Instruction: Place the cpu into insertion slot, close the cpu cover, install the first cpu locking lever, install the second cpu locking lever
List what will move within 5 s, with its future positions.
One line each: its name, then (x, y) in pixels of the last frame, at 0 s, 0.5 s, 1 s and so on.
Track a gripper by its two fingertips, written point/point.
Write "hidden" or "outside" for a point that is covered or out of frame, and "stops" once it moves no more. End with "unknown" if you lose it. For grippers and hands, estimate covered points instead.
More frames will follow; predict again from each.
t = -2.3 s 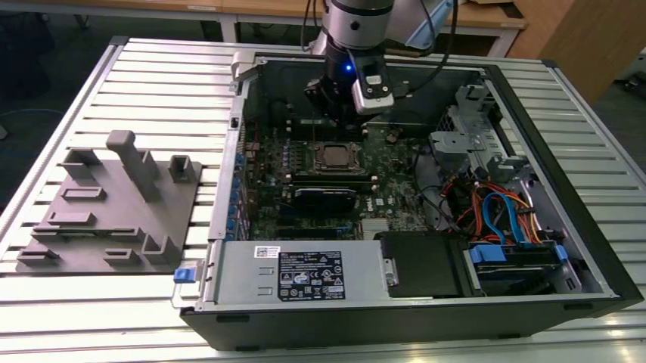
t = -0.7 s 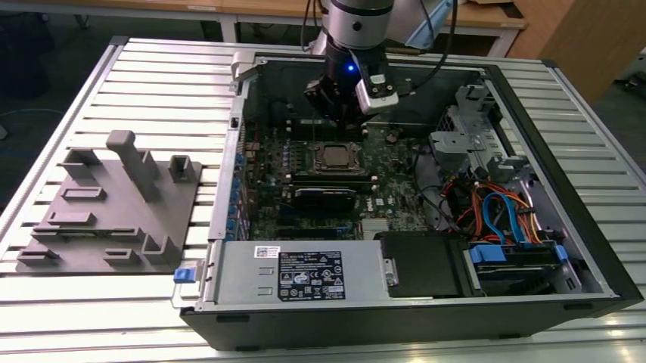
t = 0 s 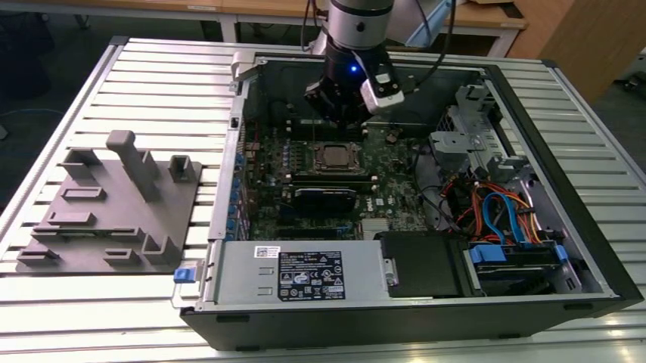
gripper: (339, 143)/(339, 143) (339, 144)/(339, 144) (339, 144)/(339, 144) (332, 144)/(332, 144) (324, 144)/(323, 144) (315, 143)/(315, 143) (311, 143)/(311, 143) (308, 140)/(308, 140) (308, 136)/(308, 136) (308, 133)/(307, 133) (307, 130)/(307, 130)

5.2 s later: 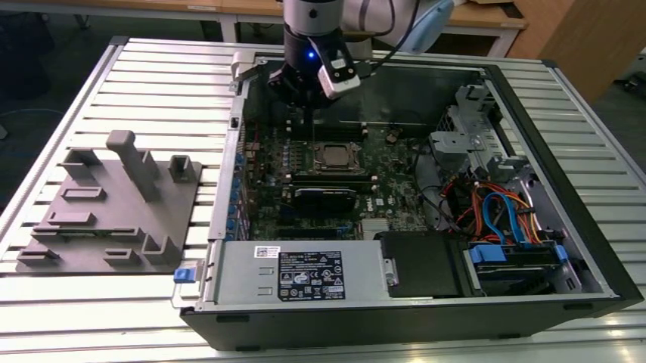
metal cpu locking lever: (313, 133) (313, 133) (313, 133) (314, 133) (316, 132) (325, 133) (330, 134) stops

